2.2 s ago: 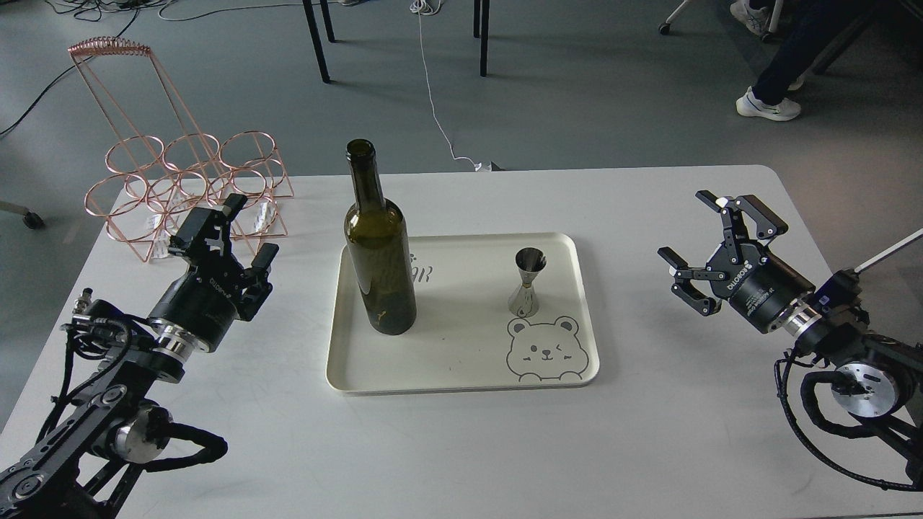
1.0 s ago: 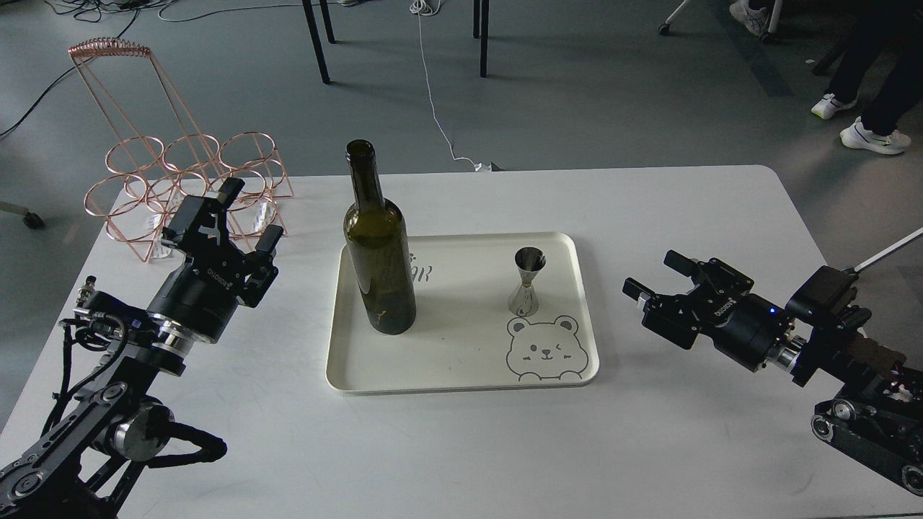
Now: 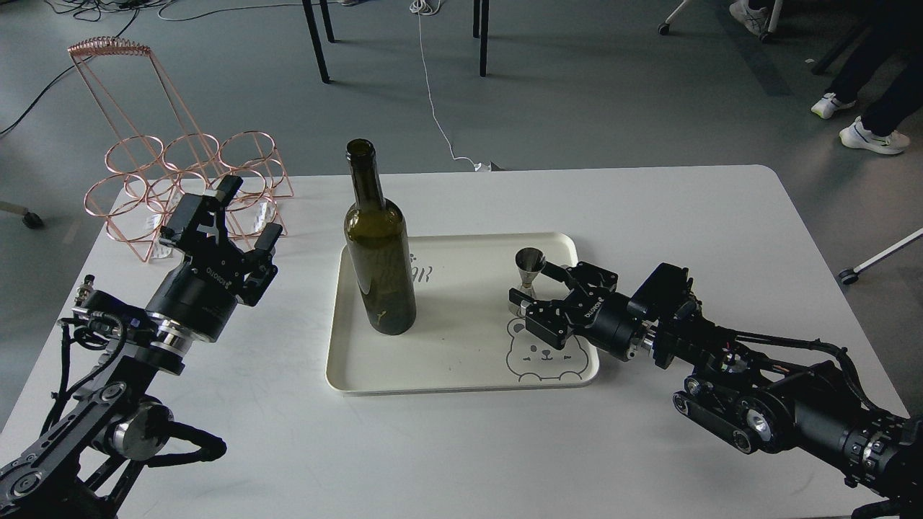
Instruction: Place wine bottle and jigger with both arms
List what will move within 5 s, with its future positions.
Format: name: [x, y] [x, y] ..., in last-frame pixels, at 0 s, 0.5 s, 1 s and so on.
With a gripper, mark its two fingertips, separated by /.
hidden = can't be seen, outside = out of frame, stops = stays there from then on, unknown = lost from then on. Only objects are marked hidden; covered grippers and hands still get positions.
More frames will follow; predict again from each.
steel jigger: [528, 283] [528, 283] [525, 261] [634, 228] [690, 256] [692, 268] stops
robot's left gripper: [237, 177]/[277, 221] [239, 175]/[280, 220] [240, 173]/[282, 218] [242, 173]/[283, 217] [243, 173]/[285, 218] [243, 173]/[284, 217] [242, 172]/[284, 216] [243, 172]/[284, 217] [236, 167]/[278, 212] [209, 142]/[257, 187] [303, 210]/[277, 207]
robot's right gripper: [510, 299]/[535, 276] [503, 285]/[514, 275] [501, 263]/[510, 255] [634, 203]/[647, 198] [671, 247]/[684, 243] [664, 268]/[700, 258] [701, 290]/[744, 276] [763, 204]/[788, 222] outside/[710, 49] [643, 98]/[608, 156] [633, 111]/[598, 169]

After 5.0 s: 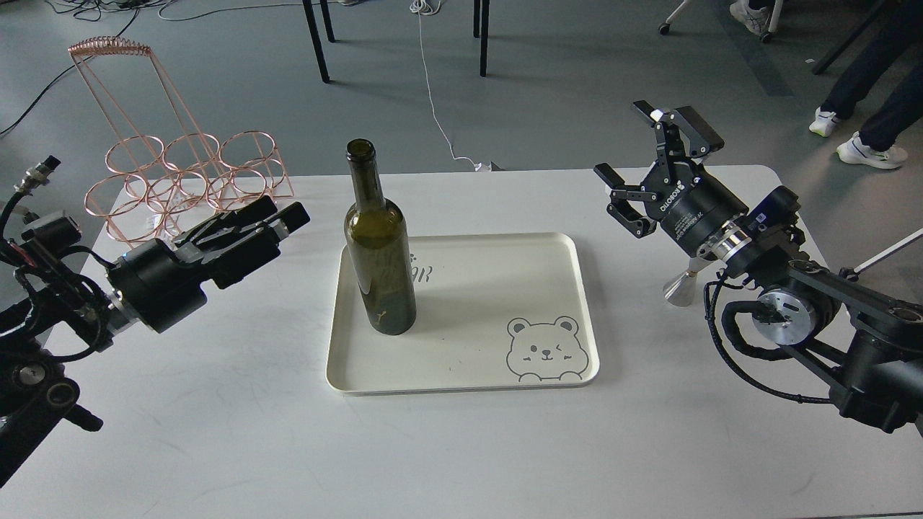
dark green wine bottle: [379, 248] [379, 248] [379, 248] [379, 248] [383, 251] [381, 227] [307, 133] [182, 77] [179, 94] [190, 99] [201, 104]
robot's left gripper: [305, 212]/[278, 207] [331, 188]/[286, 150] [369, 191]/[325, 146] [407, 192]/[366, 148] [415, 177]/[399, 160] [415, 169]/[406, 159] outside outside outside outside outside
robot's right gripper: [633, 112]/[598, 169] [636, 127]/[602, 183] [640, 126]/[606, 182] [646, 124]/[612, 180] [653, 123]/[619, 179] [654, 129]/[620, 184] [655, 133]/[622, 187] stops

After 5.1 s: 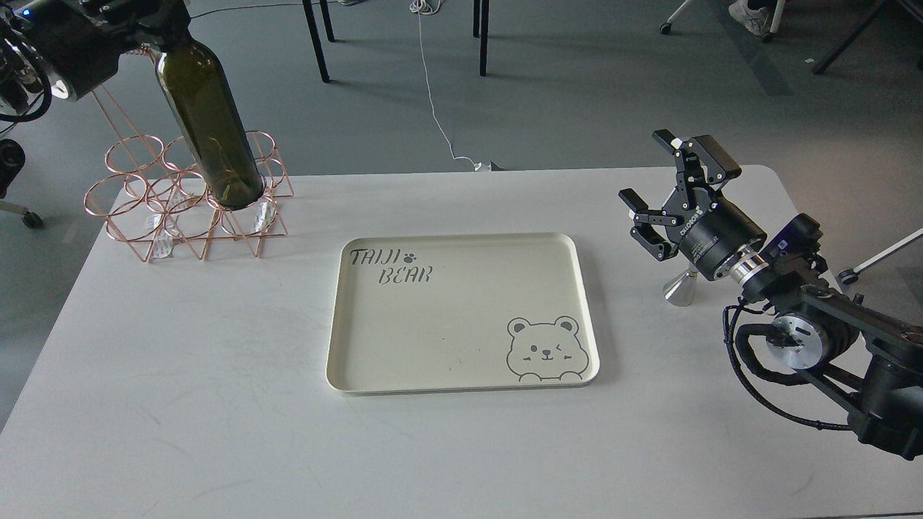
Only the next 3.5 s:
dark green wine bottle: [203, 105] [208, 114] [213, 129] [217, 145] [217, 152] [222, 160] stops
robot's left gripper: outside outside [214, 23]/[197, 18] [209, 42]/[191, 37] [205, 49]/[185, 45] [207, 53]/[170, 45] outside outside

